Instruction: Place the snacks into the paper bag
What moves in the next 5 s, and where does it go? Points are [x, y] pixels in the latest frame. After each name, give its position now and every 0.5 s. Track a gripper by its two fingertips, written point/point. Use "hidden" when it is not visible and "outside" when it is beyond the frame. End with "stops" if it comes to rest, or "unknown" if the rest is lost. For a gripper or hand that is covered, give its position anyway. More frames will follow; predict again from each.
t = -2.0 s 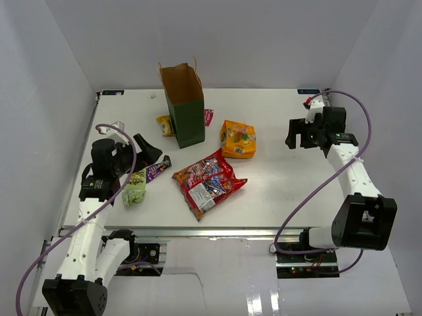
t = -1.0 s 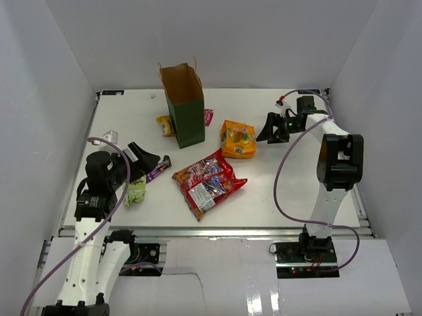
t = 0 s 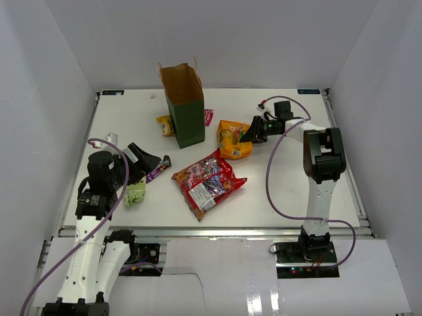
orange snack pouch: [235, 140] [240, 132] [227, 104] [195, 68] [184, 72] [183, 105] [183, 112] stops
yellow snack packet: [166, 126] [166, 126] [166, 126] [166, 126] [166, 126] [166, 126] [166, 126] [166, 126] [166, 127] [160, 134] [164, 89]
robot's left gripper: [144, 168]/[159, 158] [148, 164]/[162, 155] [149, 162]/[163, 154] [149, 162]/[163, 153] [149, 162]/[163, 154] [148, 162]/[163, 154] [143, 155]/[158, 144] [152, 130]/[165, 122] [162, 130]/[172, 124] [157, 136]/[161, 134] [162, 90]/[166, 89]
robot's right gripper: [240, 141]/[241, 142] [243, 132]/[244, 132] [236, 107]/[236, 107] [202, 68]/[202, 66] [187, 75]/[189, 74] [178, 79]/[185, 74] [197, 92]/[204, 75] [242, 170]/[246, 158] [242, 162]/[247, 151] [242, 162]/[247, 151] [241, 159]/[245, 148]

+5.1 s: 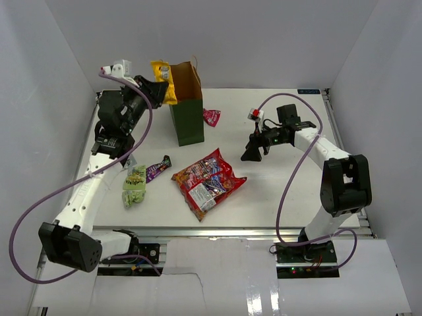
yellow snack packet: [164, 82] [184, 67] [186, 98] hidden hidden hidden hidden hidden hidden hidden hidden
large red snack bag: [208, 183] [208, 183] [208, 183] [208, 183] [208, 183] [207, 182] [209, 182] [210, 178] [205, 166] [197, 145] [184, 115]
robot's left gripper: [163, 82]/[167, 82] [181, 67]/[184, 66] [175, 67]/[189, 64] [171, 79]/[187, 79] [147, 154]/[161, 150] [146, 164]/[159, 157] stops
robot's right gripper: [241, 159]/[245, 148] [241, 158]/[245, 147] [240, 160]/[245, 149] [236, 193]/[224, 174] [217, 203]/[204, 185] [210, 199]/[205, 190] [208, 192]/[207, 192] [205, 179]/[205, 179] [201, 158]/[201, 158] [197, 142]/[197, 142] [185, 102]/[185, 101]

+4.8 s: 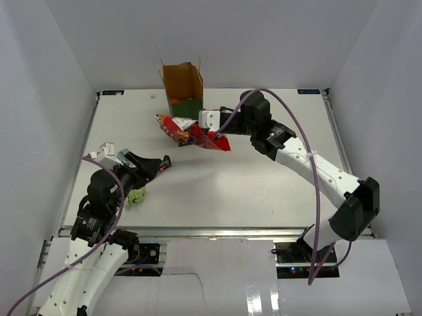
large red snack bag: [192, 133] [175, 96] [168, 78] [170, 69] [179, 61] [182, 69] [182, 83] [182, 87] stops
robot's left gripper: [148, 166]/[160, 159] [147, 167]/[160, 160] [148, 168]/[160, 161] [149, 167]/[162, 160] [151, 166]/[164, 159] [153, 167]/[165, 160] [154, 168]/[167, 162] [155, 168]/[169, 162] [157, 166]/[174, 164] [156, 162]/[172, 169] [161, 164]/[169, 168]
robot's right gripper: [191, 120]/[191, 119] [171, 75]/[172, 74] [165, 56]/[165, 55] [166, 45]/[166, 44] [185, 33]/[185, 32] [183, 50]/[183, 49] [180, 63]/[187, 54] [178, 50]/[192, 36] [197, 107]/[201, 77] [238, 173]/[238, 151] [240, 172]/[241, 151]

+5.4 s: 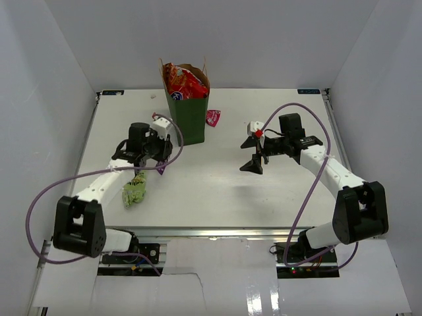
purple candy packet: [163, 160] [178, 112] [185, 78] hidden hidden hidden hidden hidden hidden hidden hidden
small pink packet: [210, 117] [210, 117] [210, 117] [210, 117] [210, 117] [210, 118] [212, 120] [221, 118] [231, 96] [185, 80] [189, 89]
robot's left gripper: [168, 150]/[171, 151] [178, 104]/[180, 104] [185, 71]/[187, 72] [177, 68]/[193, 71] [143, 102]/[163, 105] [137, 151]/[154, 147] [140, 152]/[156, 147] [143, 160]/[158, 154] [144, 168]/[158, 159] [142, 174]/[155, 163] [142, 174]/[155, 163]
robot's right gripper: [239, 168]/[240, 148] [238, 165]/[239, 145] [237, 162]/[239, 143] [224, 124]/[235, 117] [211, 108]/[224, 106] [208, 110]/[221, 109] [215, 117]/[215, 117] [233, 119]/[233, 119] [235, 87]/[235, 87] [191, 72]/[191, 71] [184, 85]/[194, 70]

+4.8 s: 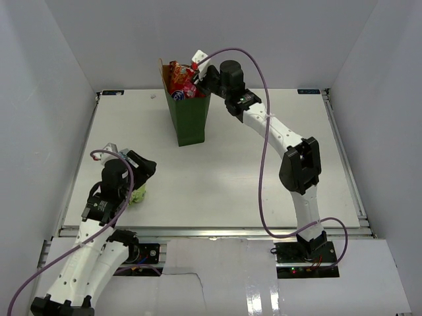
flat green snack packet: [135, 178] [135, 178] [135, 178] [140, 175] [150, 161] [171, 118] [191, 67] [178, 88] [177, 91] stops
robot's left gripper: [141, 174]/[154, 163] [139, 176]/[153, 164] [121, 186]/[139, 176] [127, 172]/[143, 167] [146, 171]/[153, 168] [159, 115]/[164, 113] [186, 55]/[192, 55] [179, 67]/[193, 66] [156, 66]/[174, 67] [110, 132]/[130, 130] [110, 143]/[130, 139]
robot's right gripper: [190, 81]/[194, 75] [198, 99]/[205, 75] [237, 177]/[238, 157] [238, 177]/[239, 157] [238, 177]/[239, 156] [238, 175]/[239, 155] [238, 174]/[239, 153] [240, 176]/[239, 154] [212, 196]/[202, 175] [147, 212]/[146, 190] [137, 209]/[135, 187]

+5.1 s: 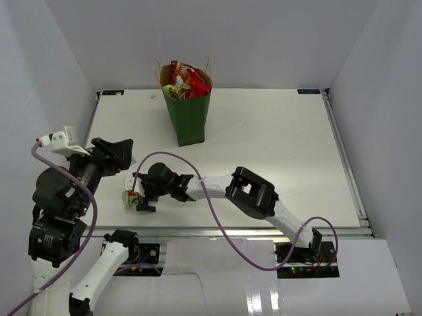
crumpled green snack packet: [133, 197] [136, 195] [152, 176] [170, 108] [179, 76] hidden hidden hidden hidden hidden hidden
robot's left gripper: [111, 142]/[131, 138] [120, 138]/[138, 132] [123, 145]/[139, 137] [132, 149]/[147, 140] [133, 159]/[146, 145] [127, 163]/[140, 145] [114, 167]/[133, 159] [112, 161]/[131, 157] [118, 157]/[129, 154] [114, 162]/[130, 157] [110, 159]/[128, 153]
robot's right gripper: [137, 208]/[135, 187] [138, 198]/[138, 192] [162, 181]/[161, 175] [184, 97]/[186, 90] [184, 91]/[190, 80] [208, 101]/[215, 76] [236, 177]/[235, 158] stops

